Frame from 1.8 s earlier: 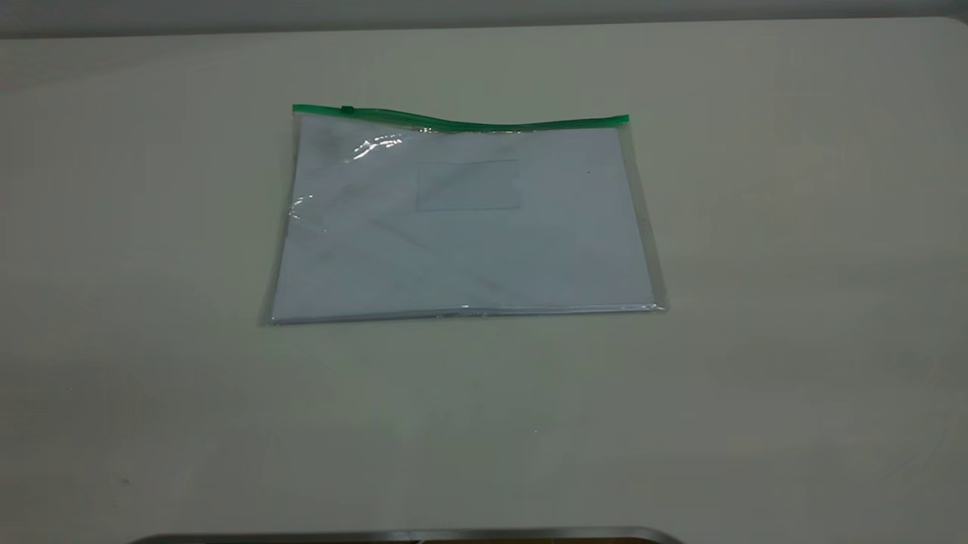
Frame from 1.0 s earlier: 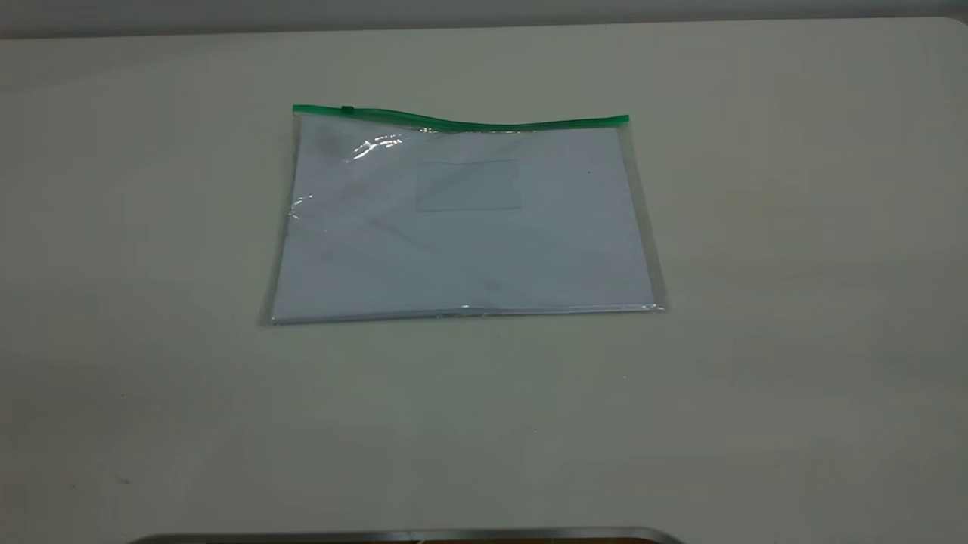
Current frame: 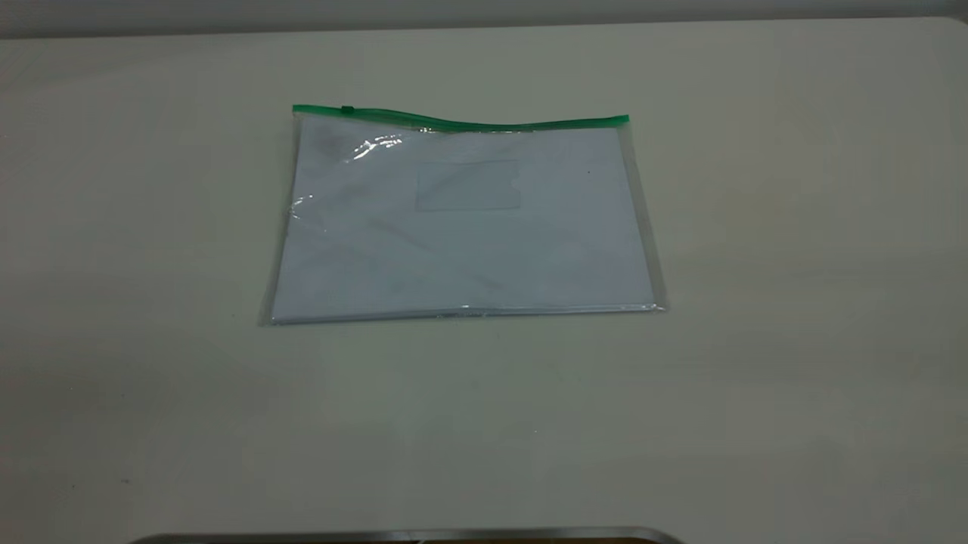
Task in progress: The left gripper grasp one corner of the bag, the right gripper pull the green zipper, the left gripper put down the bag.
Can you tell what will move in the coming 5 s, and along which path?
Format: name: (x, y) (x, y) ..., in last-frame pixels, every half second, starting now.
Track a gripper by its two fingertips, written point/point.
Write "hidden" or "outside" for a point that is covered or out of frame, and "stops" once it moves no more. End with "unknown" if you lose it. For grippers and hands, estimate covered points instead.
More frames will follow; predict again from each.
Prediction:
clear document bag with green zipper: (464, 215) (464, 215) (464, 215) (464, 215) (464, 215) (464, 214) (468, 213) (483, 203) (492, 195) (500, 199) (504, 201)
robot's left gripper: outside outside outside (80, 55)/(146, 47) (235, 112)/(279, 103) (306, 156)/(340, 142) (366, 139)/(370, 139) (392, 109)/(394, 111) (405, 99)/(406, 102) (416, 101)/(417, 104) (419, 104)/(420, 107)
robot's right gripper: outside outside outside outside outside/(599, 3) (541, 21)/(571, 28) (513, 41)/(538, 47) (475, 26)/(488, 27) (426, 40)/(442, 36) (418, 41)/(437, 38) (423, 56)/(440, 50)

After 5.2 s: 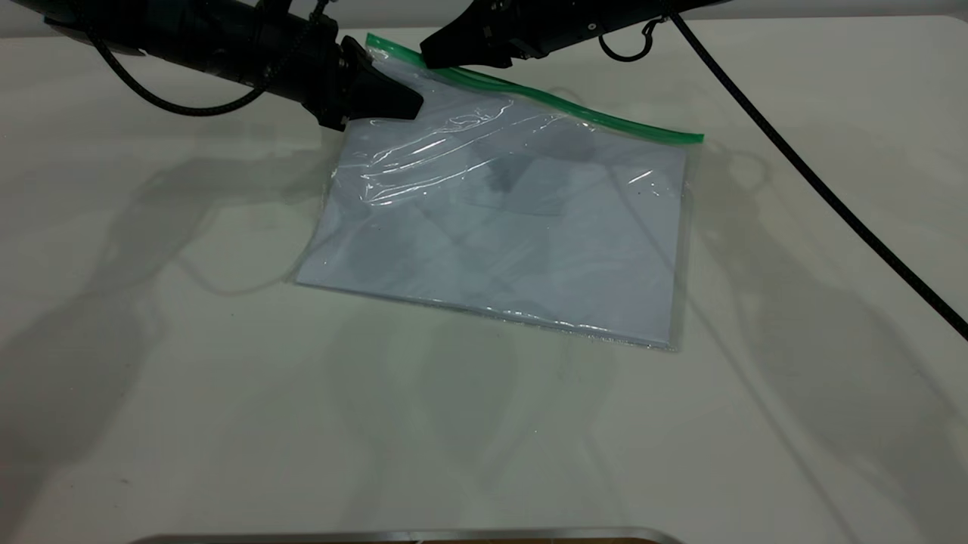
clear document bag with green zipper: (504, 201) (504, 201) (504, 202) (503, 202) (502, 201) (489, 185) (456, 165) (449, 150) (444, 146) (446, 148) (460, 180)
robot's left gripper: (418, 104)/(420, 107) (418, 104)/(420, 108) (419, 104)/(420, 107) (418, 104)/(419, 107) (415, 99)/(416, 102) (405, 71)/(407, 73) (375, 53)/(377, 55) (359, 39)/(361, 41) (357, 37)/(358, 39) (356, 39)/(357, 41) (358, 61)/(373, 61)
robot's right gripper: (423, 56)/(440, 50) (424, 60)/(440, 56) (414, 63)/(430, 58) (418, 62)/(424, 60) (421, 61)/(423, 60) (449, 46)/(450, 46) (483, 58)/(485, 57) (549, 59)/(551, 58) (611, 80)/(613, 78) (616, 78)/(624, 75) outside

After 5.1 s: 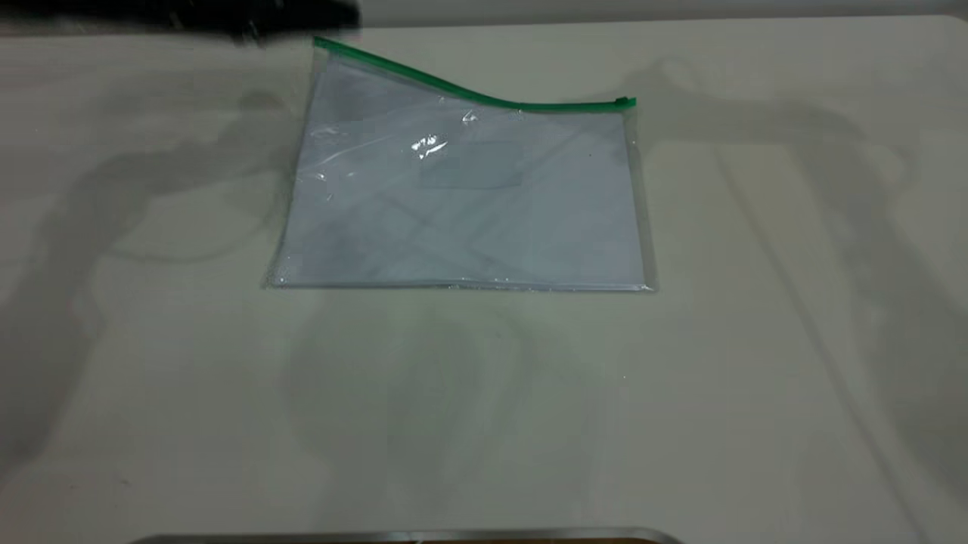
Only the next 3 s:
robot's left gripper: (344, 22)/(360, 18) outside outside outside outside outside outside

